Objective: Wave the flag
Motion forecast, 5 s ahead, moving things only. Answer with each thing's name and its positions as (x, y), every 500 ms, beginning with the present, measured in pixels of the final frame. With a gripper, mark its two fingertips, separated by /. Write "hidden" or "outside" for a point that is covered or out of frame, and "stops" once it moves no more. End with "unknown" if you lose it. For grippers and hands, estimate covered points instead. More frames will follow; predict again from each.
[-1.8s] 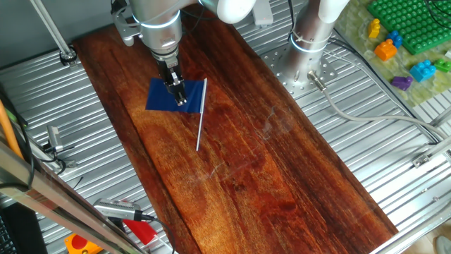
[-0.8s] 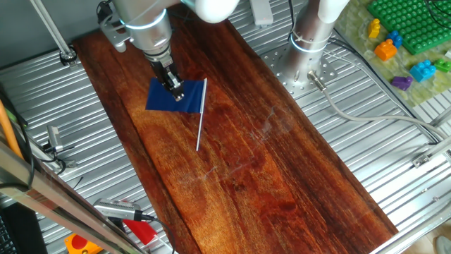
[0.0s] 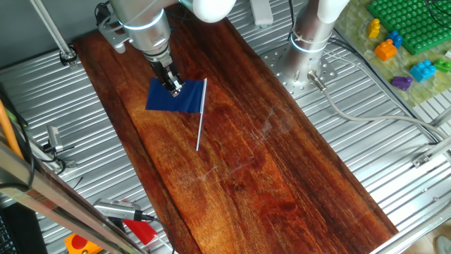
gripper: (175, 94)/(175, 93) (175, 94)/(175, 94) (175, 94)/(175, 94) (175, 94)/(175, 94) (175, 94)/(175, 94) (172, 94)/(172, 94) (168, 96)/(168, 96) (161, 99)/(161, 99) (160, 101)/(160, 101) (161, 104)/(161, 104) (163, 108)/(163, 108)

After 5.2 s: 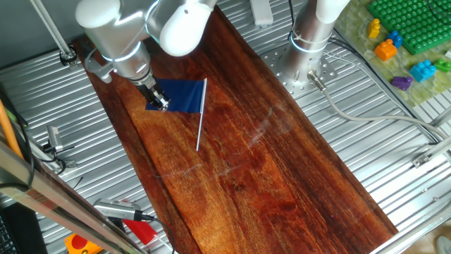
gripper: (163, 110)/(163, 110) (163, 110)/(163, 110) (164, 110)/(164, 110) (164, 110)/(164, 110) (164, 110)/(164, 110) (168, 118)/(168, 118) (183, 122)/(183, 122) (193, 127)/(193, 127) (198, 131)/(195, 129) (202, 133)/(193, 129) (199, 134)/(194, 132)

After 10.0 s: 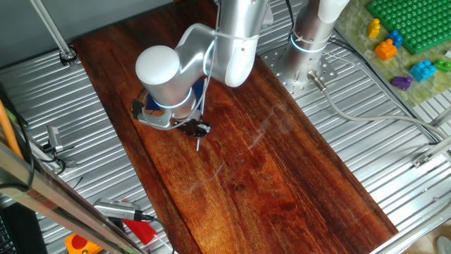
blue flag on white stick: (179, 98) (179, 98) (179, 98) (179, 98) (179, 98) (179, 98) (179, 98) (180, 98) (186, 96) (199, 94) (204, 94)

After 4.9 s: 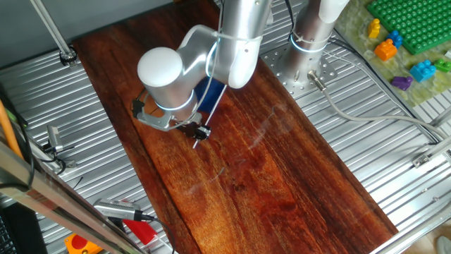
blue flag on white stick: (202, 94) (214, 96) (224, 101) (229, 106) (226, 109) (216, 97) (196, 87) (173, 74) (165, 71) (172, 76) (194, 83)
gripper: (198, 139)/(198, 138) (200, 136)/(199, 136) (201, 137)/(200, 136) (200, 141)/(200, 140) (195, 137)/(195, 137) (184, 127)/(183, 126) (171, 116)/(171, 116) (164, 107)/(163, 107) (167, 109)/(166, 109) (172, 115)/(171, 115) (176, 121)/(176, 120)

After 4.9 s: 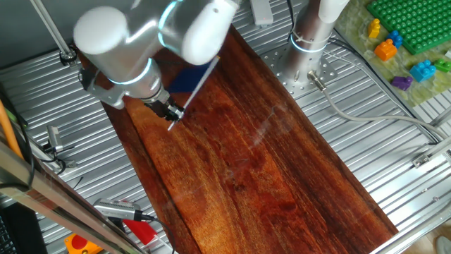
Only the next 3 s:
blue flag on white stick: (190, 81) (210, 90) (209, 91) (207, 92) (205, 92) (205, 93) (207, 96)
gripper: (176, 120)/(175, 120) (183, 127)/(183, 127) (188, 129)/(188, 129) (189, 130)/(189, 130) stops

